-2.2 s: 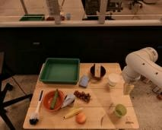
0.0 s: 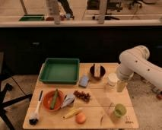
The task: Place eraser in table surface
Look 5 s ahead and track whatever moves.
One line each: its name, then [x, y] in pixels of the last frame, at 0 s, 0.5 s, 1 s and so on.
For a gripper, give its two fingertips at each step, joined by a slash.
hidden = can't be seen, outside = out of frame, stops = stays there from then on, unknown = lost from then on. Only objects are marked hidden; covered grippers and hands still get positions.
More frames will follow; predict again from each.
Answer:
robot's right gripper: [119, 92]/[115, 74] [114, 90]/[113, 73] [108, 89]/[107, 72] [104, 87]/[105, 71] [101, 86]/[103, 70] [98, 84]/[101, 69] [96, 83]/[100, 69] [97, 82]/[100, 72] [99, 80]/[101, 66] [101, 76]/[98, 62] [101, 76]/[94, 63]

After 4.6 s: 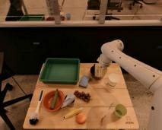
robot's right gripper: [101, 76]/[97, 62] [101, 76]/[94, 62] [101, 73]/[92, 61] [102, 72]/[92, 60] [103, 72]/[93, 61] [102, 73]/[91, 62] [99, 71]/[92, 64] [102, 73]/[93, 64] [103, 73]/[93, 65] [101, 74]/[91, 66] [101, 74]/[91, 66]

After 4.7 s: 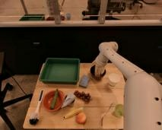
white rectangular eraser: [98, 71] [98, 71] [98, 71] [98, 72] [97, 72] [97, 71] [97, 69] [96, 68] [97, 68] [97, 69] [98, 70]
robot's right gripper: [101, 74]/[91, 66] [101, 74]/[91, 66] [101, 74]/[91, 66] [99, 72]/[94, 68] [97, 70]/[97, 70] [96, 69]/[96, 68] [96, 67]/[95, 66] [96, 64]/[95, 64] [95, 63]/[95, 62] [97, 65]/[96, 64] [98, 66]/[97, 65]

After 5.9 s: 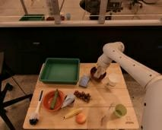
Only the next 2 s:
white rectangular eraser: [99, 72] [100, 73] [102, 71] [100, 71] [97, 71]
robot's right gripper: [98, 70]/[97, 69] [99, 71]/[99, 70] [102, 68]/[101, 67] [101, 66]/[101, 66] [98, 66]/[97, 66]

